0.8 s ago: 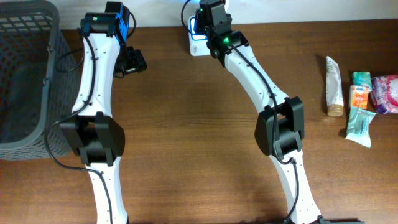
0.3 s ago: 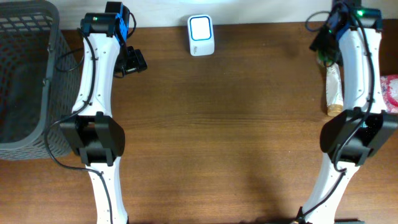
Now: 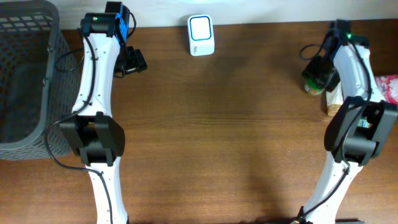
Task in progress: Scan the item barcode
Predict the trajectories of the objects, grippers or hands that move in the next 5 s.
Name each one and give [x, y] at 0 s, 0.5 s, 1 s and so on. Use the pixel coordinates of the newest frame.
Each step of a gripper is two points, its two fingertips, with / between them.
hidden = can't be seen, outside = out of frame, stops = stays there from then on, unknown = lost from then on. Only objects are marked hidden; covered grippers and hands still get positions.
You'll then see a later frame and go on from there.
small jar with green lid: [315, 84] [326, 90] [326, 90] hidden [326, 90] stops
robot's right gripper: [307, 79]/[322, 88] [330, 63]/[357, 80] [278, 91]/[315, 98] [274, 142]/[310, 148] [250, 129]/[281, 128] [276, 141]/[307, 140] [271, 141]/[300, 133] [273, 138]/[304, 132] [277, 137]/[310, 133] stops

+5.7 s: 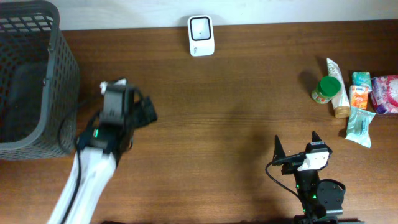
robot's left gripper: [116, 116]/[147, 107] [105, 143]/[136, 132] [117, 131]/[147, 128] [112, 136]/[143, 138] [99, 143]/[132, 140] [103, 141]/[136, 142] stops

